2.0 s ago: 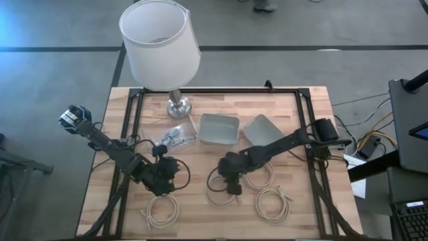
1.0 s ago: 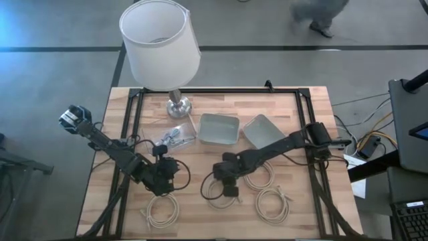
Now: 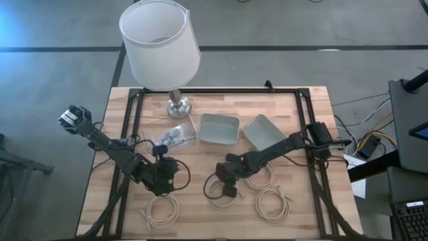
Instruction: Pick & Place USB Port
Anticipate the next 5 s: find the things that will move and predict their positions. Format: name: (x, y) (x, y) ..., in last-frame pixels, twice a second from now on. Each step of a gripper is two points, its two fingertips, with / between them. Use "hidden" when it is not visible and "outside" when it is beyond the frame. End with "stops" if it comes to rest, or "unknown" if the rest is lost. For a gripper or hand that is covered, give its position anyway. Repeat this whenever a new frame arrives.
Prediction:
coiled beige cable: (224, 192) (222, 171) (219, 149) (217, 128) stops
coiled beige cable: (162, 210) (162, 210) (162, 210) (162, 210) (162, 210) (162, 210) (162, 210) (162, 211) (167, 201) (177, 185) (189, 171)
robot's left gripper: (178, 165)/(179, 168) (178, 165)/(179, 168) (179, 165)/(179, 169) (179, 165)/(179, 169) (179, 165)/(179, 169) (179, 165)/(179, 169) (177, 185)/(177, 189) (165, 195)/(165, 199) (166, 196)/(165, 198) (182, 177)/(182, 178) (192, 156)/(193, 156)
robot's right gripper: (223, 179)/(223, 179) (214, 175)/(214, 175) (223, 115)/(223, 115) (222, 115)/(222, 115) (221, 120)/(222, 117) (218, 120)/(220, 115) (215, 130)/(217, 125) (214, 139)/(216, 134) (214, 142)/(215, 138) (205, 152)/(207, 148) (204, 155)/(205, 151)

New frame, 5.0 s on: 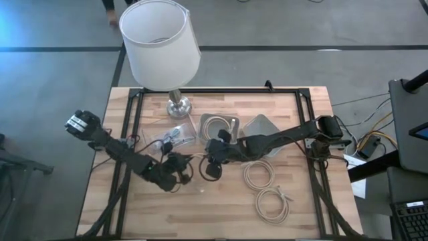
coiled beige cable: (189, 171) (193, 168) (194, 167) (195, 163) (196, 158) (198, 158) (208, 145) (216, 133) (218, 127) stops
robot's left gripper: (192, 156)/(193, 156) (194, 152)/(194, 153) (193, 153)/(194, 153) (194, 149)/(195, 149) (196, 148)/(197, 148) (198, 152)/(199, 155) stops
robot's right gripper: (204, 155)/(205, 151) (205, 155)/(206, 151) (205, 155)/(206, 151) (206, 154)/(208, 150) (208, 153)/(208, 152) (211, 156)/(211, 156) (218, 145)/(218, 145) (224, 116)/(224, 116) (221, 125)/(221, 125) (223, 126)/(225, 123) (225, 121)/(228, 116)

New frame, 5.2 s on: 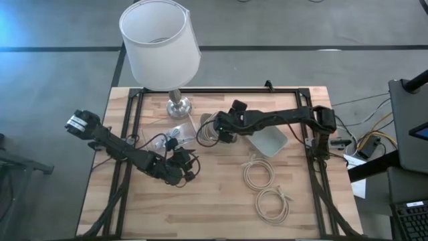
coiled beige cable: (258, 174) (258, 174) (258, 174) (258, 174) (258, 174) (258, 172) (256, 174) (258, 153) (264, 131) (266, 132) (265, 135)
robot's right gripper: (225, 121)/(228, 115) (228, 119)/(232, 112) (241, 156)/(243, 150) (251, 183)/(255, 178) (248, 189)/(250, 183) (247, 186)/(249, 180) (248, 192)/(248, 191) (251, 171)/(251, 170) (260, 136)/(260, 135) (257, 138)/(259, 137) (253, 141)/(257, 138)

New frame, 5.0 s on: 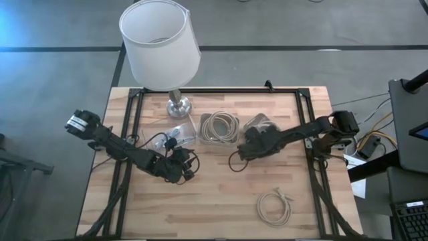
coiled beige cable: (274, 209) (274, 209) (274, 209) (274, 209) (273, 210) (271, 212) (268, 205) (263, 196) (261, 166) (260, 137) (260, 131)
robot's left gripper: (193, 150)/(196, 155) (194, 150)/(197, 155) (197, 149)/(200, 154) (200, 145)/(204, 151) stops
robot's right gripper: (253, 141)/(257, 138) (250, 160)/(254, 155) (278, 198)/(283, 195) (279, 200)/(284, 196) (277, 202)/(281, 199) (276, 202)/(279, 199) (276, 199)/(278, 198) (260, 191)/(261, 189) (260, 132)/(261, 131) (276, 122)/(278, 121) (273, 127)/(276, 124)

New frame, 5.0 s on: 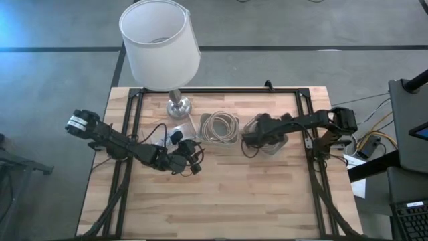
robot's left gripper: (200, 142)/(204, 147) (201, 143)/(204, 148) (186, 136)/(188, 142) (175, 136)/(176, 142) (168, 139)/(168, 146) (163, 136)/(164, 143) (167, 147)/(166, 153) stops
robot's right gripper: (273, 127)/(276, 124) (266, 127)/(271, 123) (261, 136)/(263, 132) (254, 146)/(254, 143) (265, 142)/(265, 139) (273, 140)/(273, 138) stops

